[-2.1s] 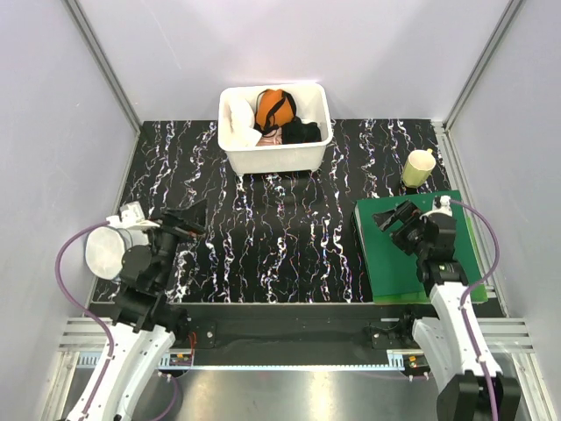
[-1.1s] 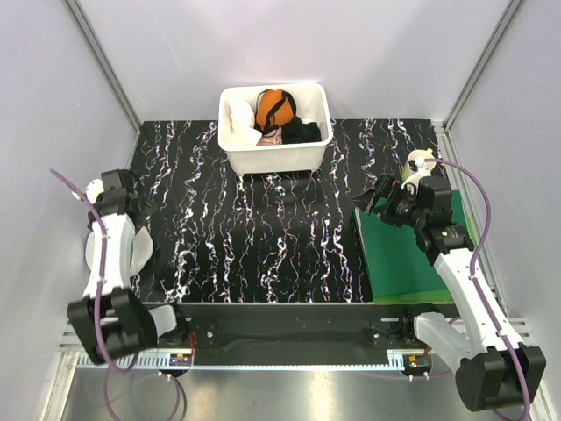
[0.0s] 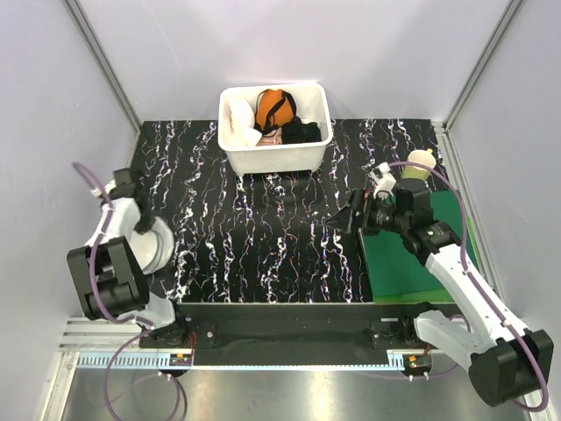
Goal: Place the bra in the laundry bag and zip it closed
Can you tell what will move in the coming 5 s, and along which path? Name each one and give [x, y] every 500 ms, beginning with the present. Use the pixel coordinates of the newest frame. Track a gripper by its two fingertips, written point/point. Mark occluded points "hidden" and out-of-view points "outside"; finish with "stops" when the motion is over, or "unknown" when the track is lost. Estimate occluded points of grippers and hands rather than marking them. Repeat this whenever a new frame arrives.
white mesh laundry bag: [145, 245] [207, 231] [215, 239] [215, 238] [214, 238] [214, 234] [213, 229] [212, 226] [206, 226] [207, 229] [209, 232]
robot's left gripper: [148, 228]/[148, 228] [215, 223]/[215, 223] [208, 225]/[224, 217] [211, 228]/[223, 223] [210, 231]/[222, 226] [212, 236]/[219, 233] [186, 222]/[186, 222] [162, 224]/[162, 224] [140, 215]/[140, 215] [150, 214]/[150, 214] [137, 236]/[152, 218]
robot's right gripper: [326, 223]/[344, 224] [289, 239]/[308, 238] [244, 242]/[252, 241] [228, 236]/[236, 235] [227, 234]/[227, 234] [226, 237]/[226, 237] [236, 235]/[236, 235] [259, 227]/[259, 227] [252, 217]/[252, 217] [252, 214]/[252, 214] [261, 224]/[261, 224]

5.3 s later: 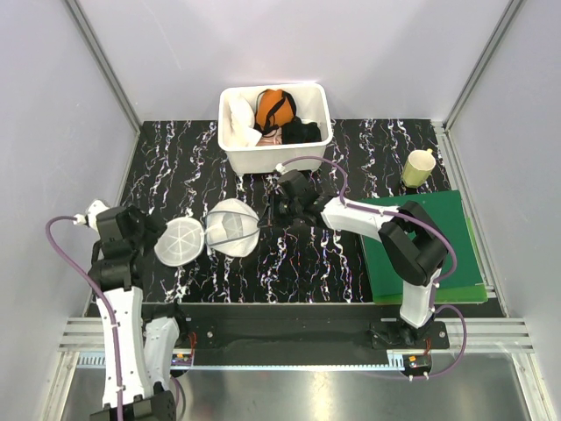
robot's left gripper: [144, 243]/[160, 223] [205, 236]/[216, 226] [210, 223]/[226, 215] [212, 223]/[228, 217] [211, 221]/[227, 215] [210, 219]/[227, 213] [201, 172]/[218, 161] [224, 133]/[238, 121] [228, 118]/[245, 106] [238, 120]/[248, 114] [238, 93]/[239, 93]
robot's right gripper: [260, 225]/[260, 225] [255, 192]/[277, 189] [274, 100]/[301, 100] [240, 132]/[262, 124] [238, 126]/[257, 118] [240, 118]/[248, 114] [237, 125]/[252, 120] [256, 85]/[282, 81] [299, 125]/[328, 122] [316, 127]/[345, 126] [316, 154]/[345, 155]

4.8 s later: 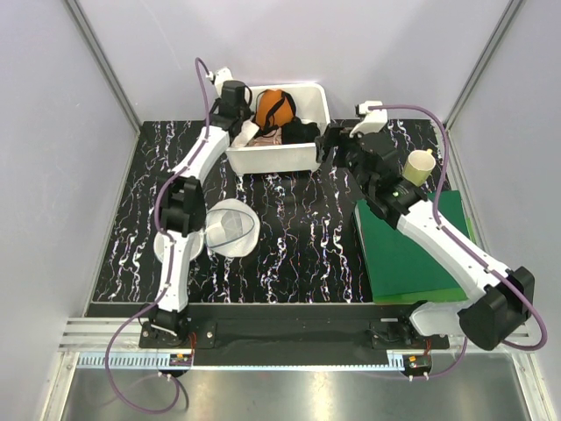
white bra: [243, 125] hidden hidden [291, 268] [292, 275] [291, 277] [290, 277] [289, 277] [290, 273] [293, 270] [297, 272]
robot's left gripper: [242, 108]/[243, 108] [224, 85]/[225, 85] [288, 236]/[288, 236] [297, 271]/[314, 291] [277, 243]/[299, 251] [285, 252]/[308, 252] [293, 254]/[312, 253] [296, 257]/[303, 257] [299, 239]/[299, 239] [303, 242]/[303, 242] [310, 245]/[310, 245]
robot's right gripper: [318, 138]/[346, 138] [314, 188]/[341, 189] [329, 247]/[353, 254] [347, 250]/[372, 260] [324, 256]/[348, 262] [318, 258]/[332, 262] [311, 269]/[321, 272] [308, 269]/[314, 272] [308, 268]/[314, 271] [308, 267]/[309, 268] [309, 267]/[317, 270]

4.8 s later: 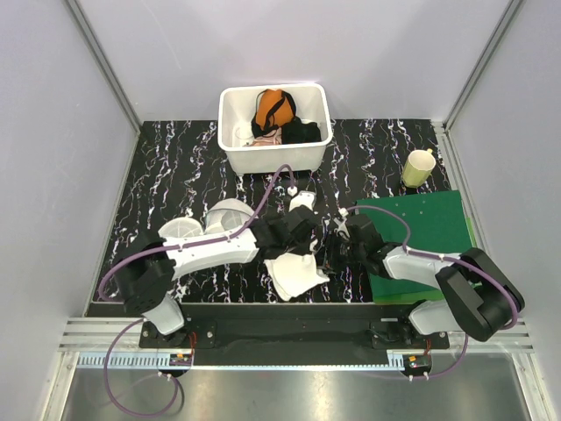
white bra: [295, 271] [299, 272] [301, 272] [302, 272] [301, 270] [301, 268] [306, 285] [306, 283] [302, 279] [237, 239] [202, 218]
robot's left gripper: [308, 244]/[308, 244] [313, 244]/[313, 244] [317, 246]/[317, 246] [321, 249]/[321, 249] [300, 232]/[321, 237] [275, 238]/[299, 250] [284, 244]/[303, 260] [300, 266]/[313, 277] [306, 271]/[308, 272] [239, 233]/[240, 233] [188, 210]/[188, 210]
robot's right gripper: [306, 266]/[309, 268] [317, 265]/[331, 270] [319, 267]/[339, 276] [308, 270]/[324, 279] [311, 269]/[315, 271] [311, 266]/[311, 266] [316, 277]/[316, 277] [317, 277]/[317, 277] [312, 267]/[313, 267] [305, 241]/[321, 237] [262, 228]/[274, 230]

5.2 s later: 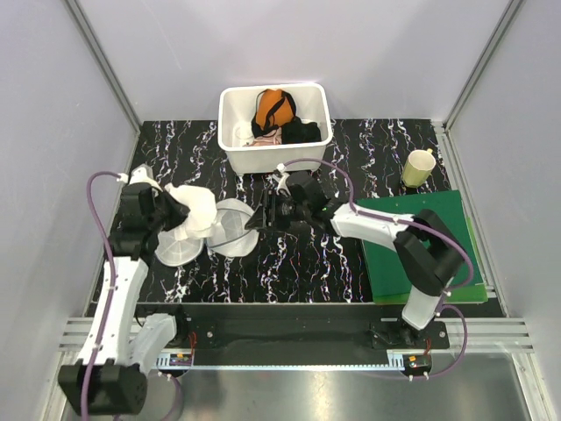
white mesh laundry bag: [209, 233] [209, 233] [210, 233] [211, 232] [224, 230] [235, 228] stops
white bra: [191, 211] [201, 226] [211, 231] [218, 226] [230, 227] [238, 228] [238, 229] [236, 230] [236, 230] [238, 232] [235, 238]
robot's left gripper: [186, 209]/[186, 209] [199, 226]/[200, 226] [205, 231]/[206, 230] [213, 226]/[213, 225] [224, 219]/[225, 218] [238, 223]/[238, 223] [228, 231]/[240, 223] [179, 237]/[201, 219] [179, 245]/[187, 230] [183, 231]/[183, 231] [193, 225]/[193, 225]
robot's right gripper: [247, 227]/[257, 229] [245, 226]/[252, 226] [247, 223]/[247, 223] [243, 228]/[243, 228] [240, 228]/[240, 228] [243, 231]/[243, 231] [246, 232]/[246, 232] [250, 232]/[250, 232] [250, 234]/[250, 234] [252, 238]/[267, 234] [237, 220]/[262, 208]

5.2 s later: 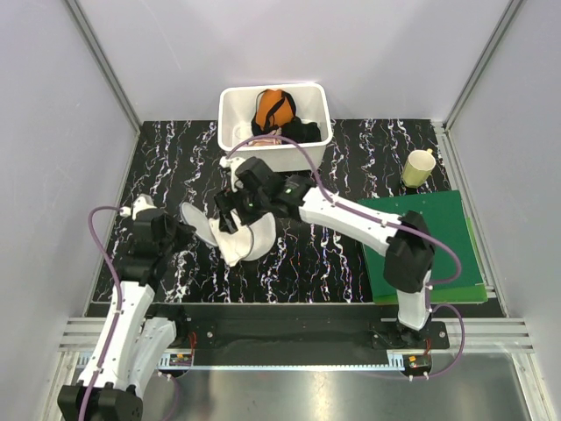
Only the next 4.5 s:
white mesh laundry bag: [233, 231] [231, 230] [228, 226] [230, 219] [235, 217] [237, 223] [242, 228] stops
white bra: [234, 239] [234, 240] [236, 235] [240, 223] [243, 222] [246, 229] [249, 233] [248, 232] hidden hidden
robot's left gripper: [193, 228]/[193, 228] [192, 230]/[192, 230] [193, 225]/[193, 225] [206, 231]/[206, 231] [215, 223]/[215, 223] [217, 216]/[217, 216] [224, 217]/[224, 217] [261, 218]/[261, 218] [270, 213]/[270, 213] [246, 207]/[271, 206]
robot's right gripper: [222, 228]/[242, 216] [224, 248]/[235, 237] [229, 237]/[233, 234] [243, 218]/[243, 218] [237, 228]/[237, 228] [232, 240]/[245, 233] [241, 212]/[265, 204] [282, 244]/[302, 241] [262, 238]/[277, 239] [255, 228]/[269, 231]

